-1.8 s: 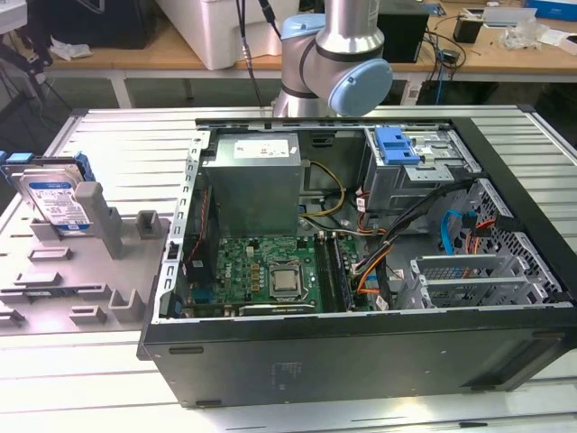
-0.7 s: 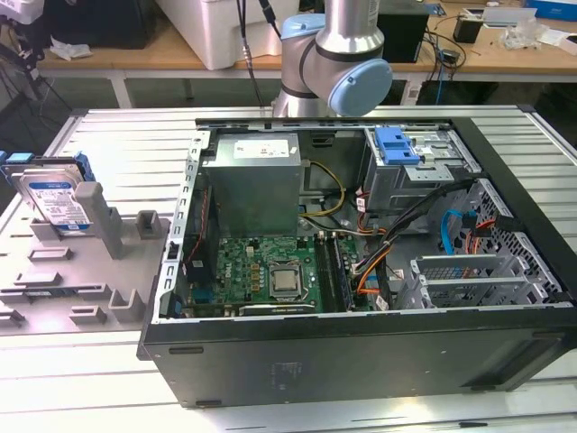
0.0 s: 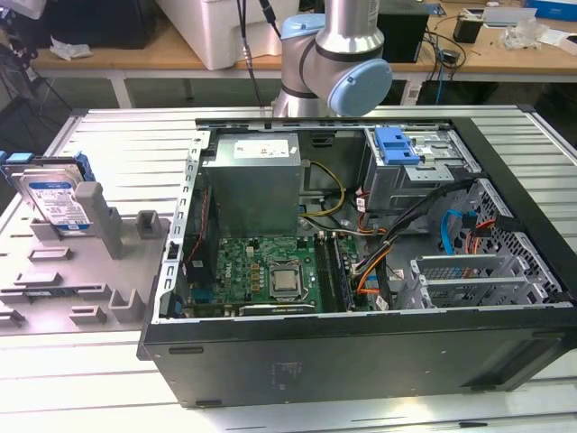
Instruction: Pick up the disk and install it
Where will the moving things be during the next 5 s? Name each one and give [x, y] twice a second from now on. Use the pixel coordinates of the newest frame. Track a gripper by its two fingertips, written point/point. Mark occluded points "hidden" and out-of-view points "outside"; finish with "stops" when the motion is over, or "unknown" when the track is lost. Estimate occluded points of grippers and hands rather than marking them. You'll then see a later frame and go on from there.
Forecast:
gripper: [25, 99]/outside [21, 99]/outside [17, 99]/outside [16, 99]/outside [16, 99]/outside [13, 99]/outside [12, 101]/outside [12, 104]/outside [13, 106]/outside [15, 108]/outside [17, 112]/outside

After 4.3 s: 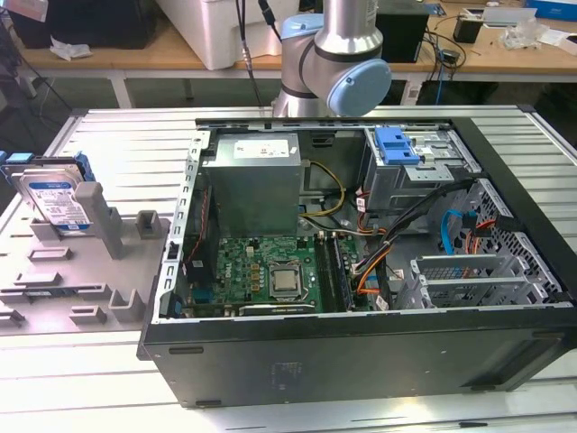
gripper: [14, 107]/outside [16, 110]/outside [18, 114]/outside [21, 120]/outside [22, 123]/outside [23, 129]/outside [24, 134]/outside [26, 140]/[1, 173] [27, 144]/[3, 178] [30, 149]/[7, 183] [31, 154]/[10, 187]

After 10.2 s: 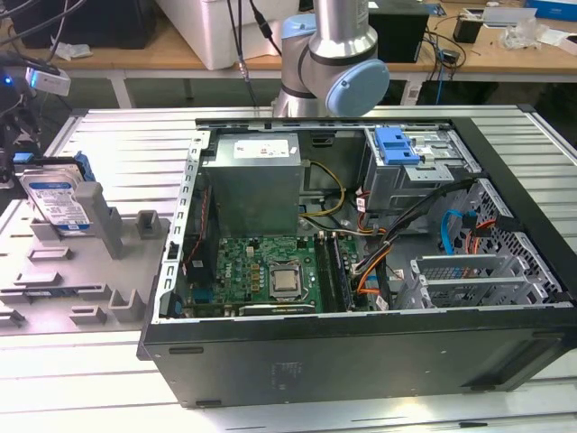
gripper: [34, 168]/[16, 198] [34, 168]/[16, 199] [34, 171]/[18, 198] [35, 170]/[19, 196] [34, 170]/[19, 196] [33, 170]/[18, 196] [32, 175]/[21, 195] [30, 181]/[24, 192] stops

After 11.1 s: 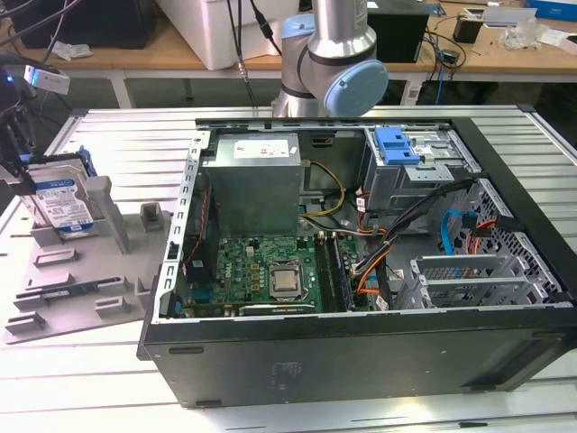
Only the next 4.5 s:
hard disk in blue caddy: [59, 194] [59, 194] [58, 193] [56, 190] [53, 185] [50, 181] [45, 174] [41, 167] [36, 160] [32, 153]
gripper: [29, 183]/[24, 195] [29, 183]/[24, 195] [28, 183]/[23, 194] [25, 178]/[20, 189] [22, 173]/[16, 184] [19, 168]/[13, 180] [14, 160]/[7, 171] [8, 152]/[2, 163] [4, 145]/outside outside

